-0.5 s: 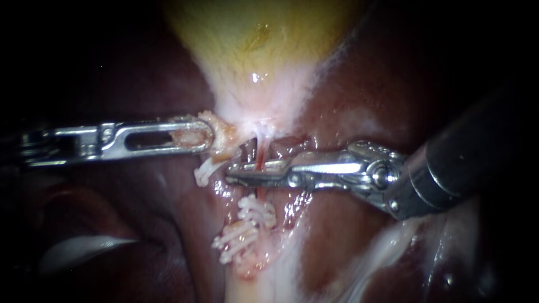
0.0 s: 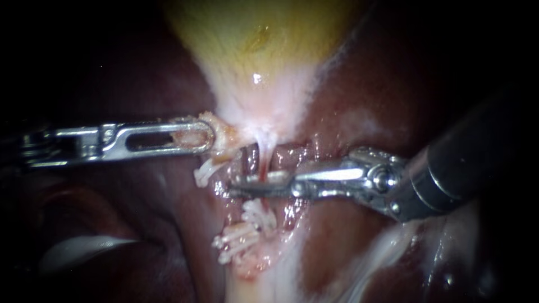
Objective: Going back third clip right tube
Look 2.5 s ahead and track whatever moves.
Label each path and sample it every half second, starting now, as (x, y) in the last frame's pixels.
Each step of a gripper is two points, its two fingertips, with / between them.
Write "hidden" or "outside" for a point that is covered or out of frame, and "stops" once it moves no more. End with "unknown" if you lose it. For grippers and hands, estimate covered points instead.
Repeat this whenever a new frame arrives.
white surgical clip: (262, 183) (265, 183) (267, 178) (268, 173) (269, 170) (270, 169)
left gripper: (213, 137)/(211, 131) (212, 137)/(210, 131) (212, 137)/(209, 131) (212, 137)/(209, 131) (216, 139)/(213, 133) (227, 144)/(224, 137)
right gripper: (233, 183)/(229, 190) (244, 178)/(230, 212) (267, 167)/(258, 208) (290, 155)/(286, 203) (310, 148)/(311, 201) (327, 148)/(329, 203)

